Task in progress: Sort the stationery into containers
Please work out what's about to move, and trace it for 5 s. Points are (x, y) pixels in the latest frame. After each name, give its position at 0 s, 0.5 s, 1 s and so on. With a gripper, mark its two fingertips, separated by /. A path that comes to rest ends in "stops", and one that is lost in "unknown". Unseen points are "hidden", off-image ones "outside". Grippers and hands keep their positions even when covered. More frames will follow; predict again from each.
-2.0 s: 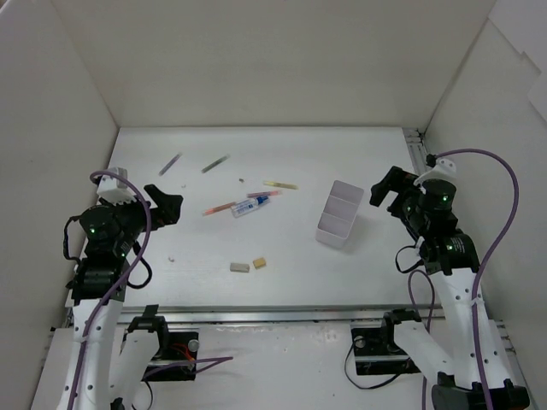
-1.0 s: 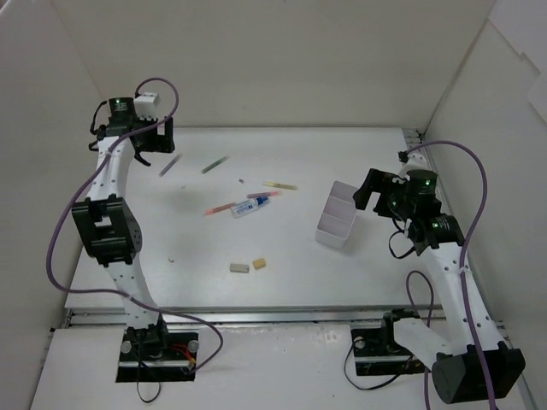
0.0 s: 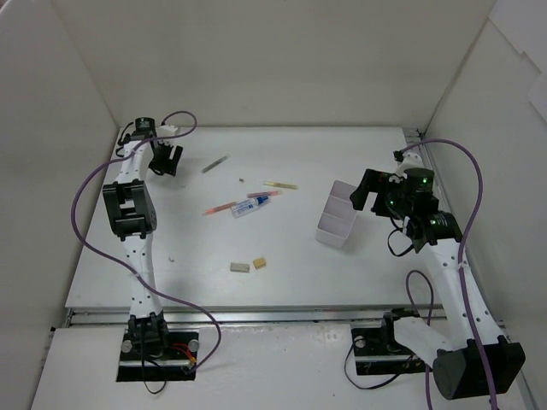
purple pen: (170, 164) (170, 164) (171, 165) (178, 167) (214, 172) (250, 177) (279, 183) (295, 190) (309, 190) hidden hidden
robot's left gripper: (158, 169)/(174, 174) (161, 172)/(171, 175) (166, 174)/(166, 174) (166, 177)/(166, 177) (172, 140)/(173, 140) (241, 183)/(242, 183) (271, 202)/(271, 202) (277, 209)/(277, 209) (252, 192)/(278, 208) (201, 165)/(227, 170) (203, 167)/(226, 172)
robot's right gripper: (352, 196)/(380, 201) (352, 196)/(380, 200) (354, 195)/(383, 200) (357, 194)/(386, 198) (346, 198)/(374, 201) (295, 185)/(317, 185) (271, 190)/(290, 188) (285, 178)/(286, 178) (316, 171)/(318, 171) (340, 166)/(342, 166) (342, 166)/(344, 165)

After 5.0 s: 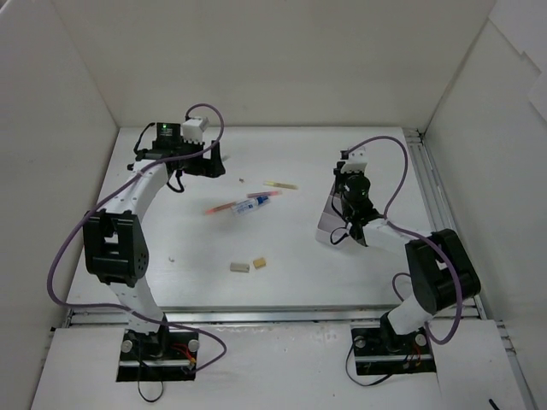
grey-green pen: (215, 163) (215, 163) (215, 163) (215, 163) (209, 160) (212, 161) (223, 138) (269, 182) (287, 193) (294, 199) (302, 197)
robot's left gripper: (203, 167)/(226, 172) (201, 144)/(223, 154) (200, 165)/(220, 173) (202, 163)/(220, 171) (208, 165)/(209, 165) (210, 165)/(211, 166) (214, 131)/(215, 131) (267, 203)/(268, 204) (281, 206)/(282, 207) (286, 211)/(286, 211) (276, 198)/(297, 220)
robot's right gripper: (342, 167)/(344, 167) (334, 168)/(364, 168) (335, 173)/(365, 168) (325, 189)/(353, 179) (330, 190)/(359, 180) (332, 190)/(361, 181) (317, 186)/(343, 183) (286, 191)/(309, 187) (288, 191)/(307, 193) (295, 191)/(299, 191) (305, 186)/(307, 186)

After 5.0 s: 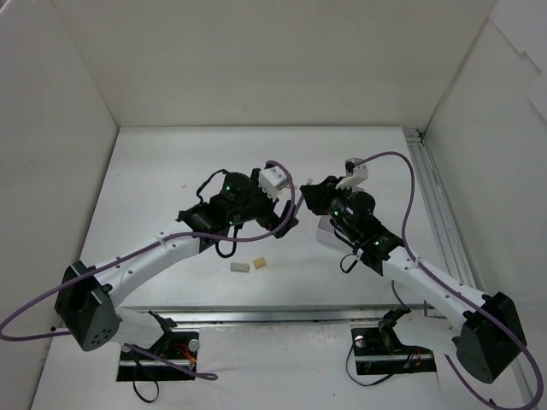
orange highlighter: hidden hidden (220, 208) (220, 208) (220, 208) (220, 208) (220, 208) (221, 209) (224, 211) (228, 209) (253, 195)
robot's left gripper: (277, 199)/(298, 220) (217, 192)/(244, 203) (202, 193)/(228, 199) (214, 181)/(238, 186) (201, 199)/(225, 202) (194, 214)/(219, 217) (201, 211)/(223, 218) (212, 214)/(223, 219) (225, 216)/(225, 216) (219, 209)/(220, 209) (246, 201)/(246, 202)
robot's right gripper: (302, 187)/(304, 187) (347, 170)/(349, 171) (343, 173)/(345, 173) (335, 170)/(360, 172) (326, 173)/(356, 170) (319, 183)/(348, 178) (324, 179)/(354, 174) (333, 181)/(363, 176) (340, 182)/(371, 178) (335, 186)/(366, 180) (289, 198)/(311, 189)

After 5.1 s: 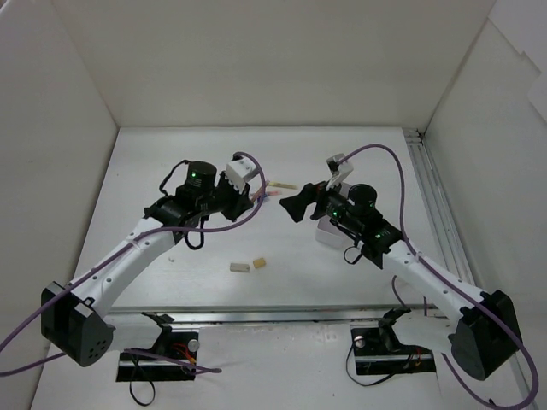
orange highlighter: (256, 194) (280, 198) (283, 197) (305, 195) (350, 190) hidden hidden (352, 200) stops
robot's left gripper: (252, 203)/(253, 203) (271, 212)/(272, 212) (273, 211)/(274, 213) (258, 197)/(279, 218) (216, 183)/(243, 192) (231, 174)/(255, 182) (254, 166)/(272, 180) (275, 174)/(288, 192) (281, 175)/(294, 193) (285, 176)/(296, 192) (283, 180)/(293, 191)
robot's right gripper: (282, 199)/(303, 190) (271, 188)/(287, 186) (275, 184)/(276, 184) (300, 175)/(301, 175) (355, 168)/(356, 168) (355, 168)/(356, 168) (345, 163)/(375, 168) (361, 163)/(393, 170) (363, 175)/(395, 180) (372, 178)/(404, 185) (383, 180)/(415, 189)

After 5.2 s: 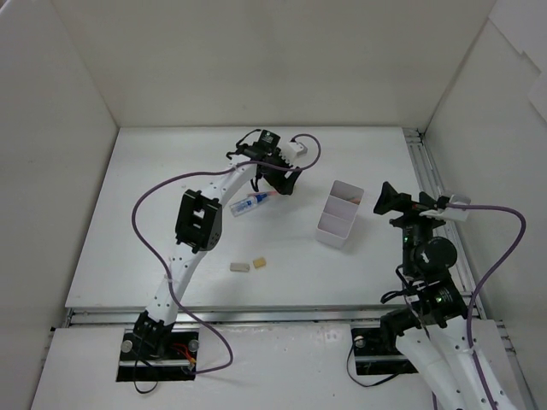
yellow highlighter: hidden (280, 186) (281, 187) (284, 186) (285, 182) (291, 190) (295, 200) (314, 193) (342, 186) hidden hidden
pink highlighter: (264, 194) (264, 194) (264, 199) (267, 211) (266, 217) stops
clear glue bottle with blue cap: (250, 204) (250, 204) (250, 207) (251, 216) (252, 225) (252, 233) stops
robot's left gripper: (282, 182)/(292, 193) (282, 186)/(289, 193) (285, 189)/(287, 192) (287, 181)/(287, 182) (288, 156)/(289, 157) (298, 192)/(298, 192) (300, 197)/(300, 197) (292, 187)/(306, 206) (258, 185)/(280, 201) (259, 189)/(280, 205) (254, 204)/(273, 220)
robot's right gripper: (386, 182)/(419, 191) (393, 188)/(425, 197) (394, 192)/(425, 201) (383, 194)/(415, 200) (345, 190)/(374, 191) (308, 178)/(329, 180) (303, 182)/(306, 183) (311, 180)/(312, 180) (357, 168)/(358, 168) (352, 172)/(356, 172) (353, 165)/(379, 172)

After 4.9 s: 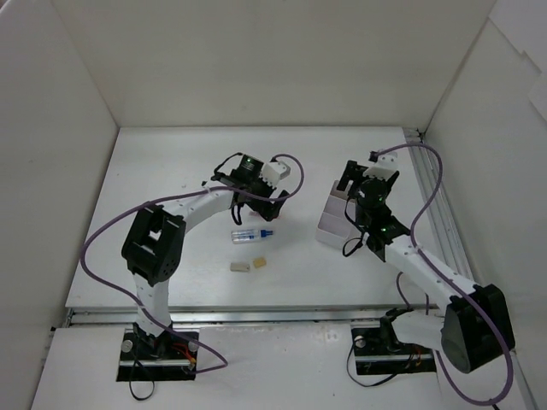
pink highlighter: (267, 216) (267, 216) (265, 215) (264, 213) (270, 201) (286, 193) (291, 199) (291, 202) hidden hidden hidden
robot's left gripper: (259, 199)/(278, 215) (247, 211)/(265, 225) (254, 206)/(270, 220) (263, 212)/(265, 215) (270, 203)/(270, 204) (286, 192)/(287, 192) (293, 203)/(293, 203) (290, 198)/(299, 209) (260, 203)/(279, 221) (220, 208)/(246, 217) (221, 214)/(246, 221)
robot's right gripper: (348, 170)/(372, 175) (357, 169)/(384, 176) (356, 174)/(383, 181) (361, 173)/(388, 180) (339, 181)/(365, 184) (305, 187)/(326, 190) (294, 184)/(308, 188) (297, 184)/(299, 184) (342, 165)/(344, 165) (354, 164)/(356, 164) (344, 173)/(358, 177)

